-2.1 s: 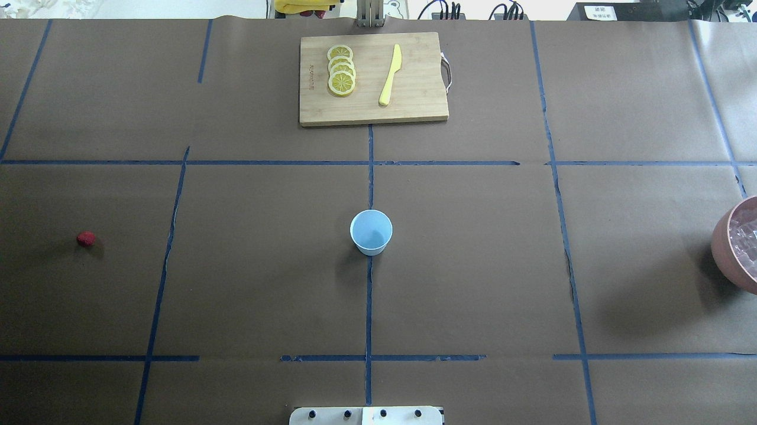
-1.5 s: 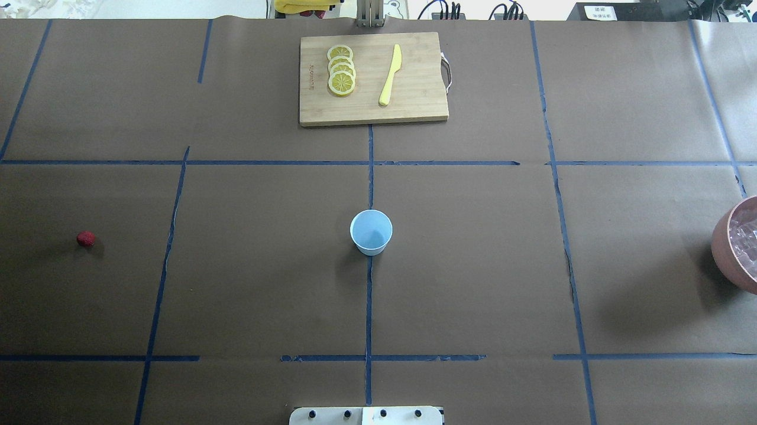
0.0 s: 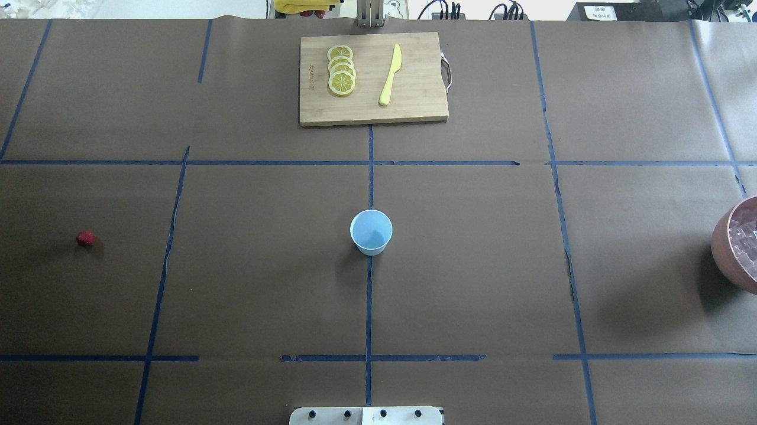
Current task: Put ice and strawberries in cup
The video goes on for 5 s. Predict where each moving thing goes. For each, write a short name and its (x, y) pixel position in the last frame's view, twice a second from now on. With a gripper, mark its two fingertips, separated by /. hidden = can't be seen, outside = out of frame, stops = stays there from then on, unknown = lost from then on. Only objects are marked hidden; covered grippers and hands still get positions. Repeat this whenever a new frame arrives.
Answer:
clear ice cube: hidden hidden hidden hidden hidden hidden hidden (755, 247) (678, 221) (555, 202) (451, 205)
robot's right gripper: outside outside (754, 260)/outside (754, 261)/outside (754, 257)/outside (756, 258)/outside outside outside (696, 211)/(710, 216) (542, 197)/(556, 204) (429, 205)/(443, 213)

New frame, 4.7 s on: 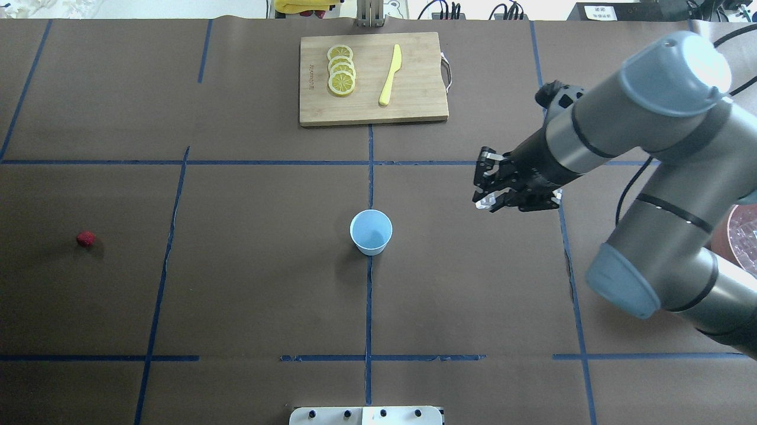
clear ice cube: (484, 202) (426, 208) (371, 215) (371, 234) stops
robot's right gripper: (480, 199)/(494, 207) (398, 207)/(411, 215) (359, 217)/(372, 225) (359, 218)/(385, 233) (446, 184)/(478, 204) (615, 191)/(655, 201) (741, 214)/outside outside outside outside outside

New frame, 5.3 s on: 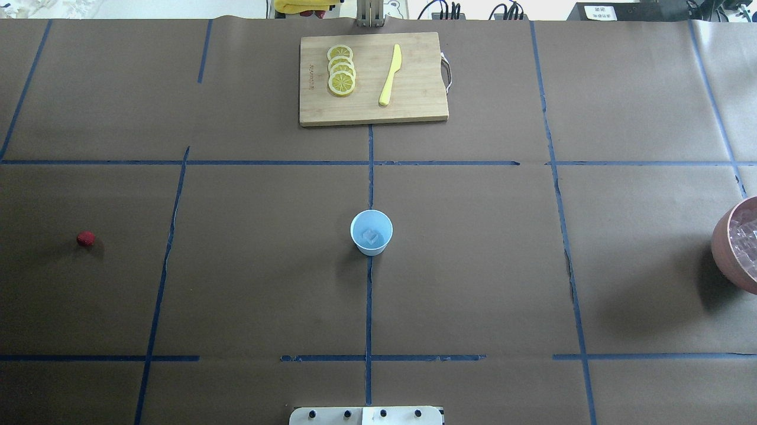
clear ice cube: hidden hidden hidden hidden hidden (417, 253) (388, 253) hidden (365, 238) stops
robot's right gripper: outside outside outside (717, 239)/(728, 237) (558, 236)/(569, 238) (402, 248)/(413, 254) (372, 241)/(382, 246) (373, 230)/(384, 236) (364, 223)/(393, 239) (423, 201)/(468, 221) (567, 187)/(615, 199)

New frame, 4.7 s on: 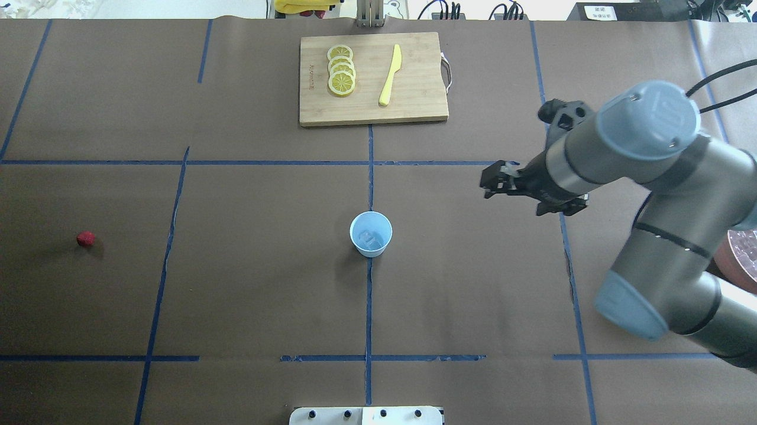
clear ice cube: (753, 234) (753, 234) (753, 234) (753, 234) (753, 234) (753, 234) (753, 234) (747, 218) (678, 205) (548, 198) (455, 192)
robot's right gripper: (485, 195)/(531, 210) (632, 189)/(682, 195) (745, 217)/outside outside outside (745, 234)/outside (754, 241)/outside (756, 233)/outside (711, 198)/(721, 198) (578, 188)/(589, 191) (424, 214)/(435, 219)

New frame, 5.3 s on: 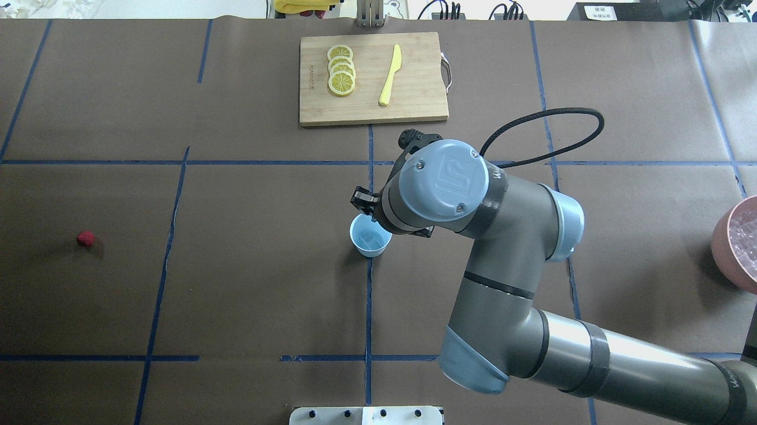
red strawberry: (85, 238) (85, 238) (85, 238) (85, 238) (85, 238) (85, 238) (85, 238) (85, 238) (85, 239) (94, 240) (147, 227)
robot's left gripper: outside outside outside outside outside (38, 220)/(84, 225) (66, 221)/(110, 225) (67, 227)/(110, 230) (73, 231)/(106, 233) (86, 232)/(99, 233) (146, 216)/(158, 214)
robot's right gripper: (378, 218)/(389, 223) (364, 230)/(376, 236) (360, 228)/(382, 237) (433, 191)/(469, 206) (572, 173)/(622, 185) (657, 174)/(707, 180) stops

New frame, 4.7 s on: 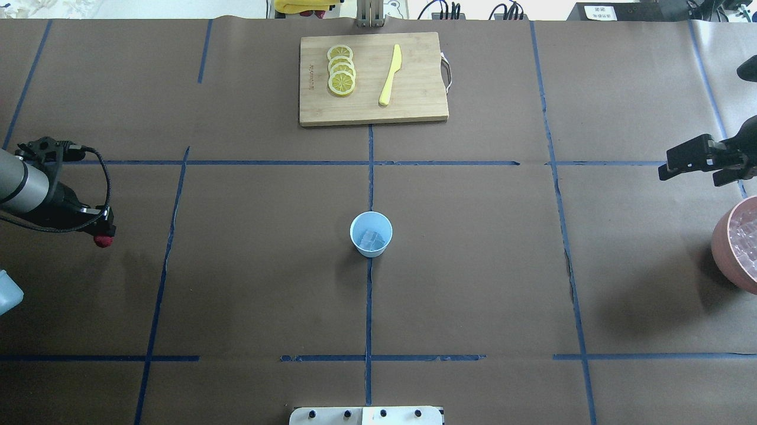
red strawberry: (103, 240) (181, 217) (282, 221) (365, 226) (376, 237) stops
robot's left gripper: (101, 231)/(113, 231) (204, 208)/(216, 205) (321, 212)/(333, 209) (360, 220)/(373, 216) (357, 219)/(380, 212) (337, 213)/(365, 204) (217, 189)/(244, 184) (33, 159)/(58, 163) outside outside outside
robot's right gripper: (661, 175)/(712, 180) (664, 173)/(715, 178) (668, 170)/(719, 175) (668, 169)/(719, 175) (671, 168)/(723, 175) (680, 165)/(732, 172) (735, 149)/outside outside outside outside outside

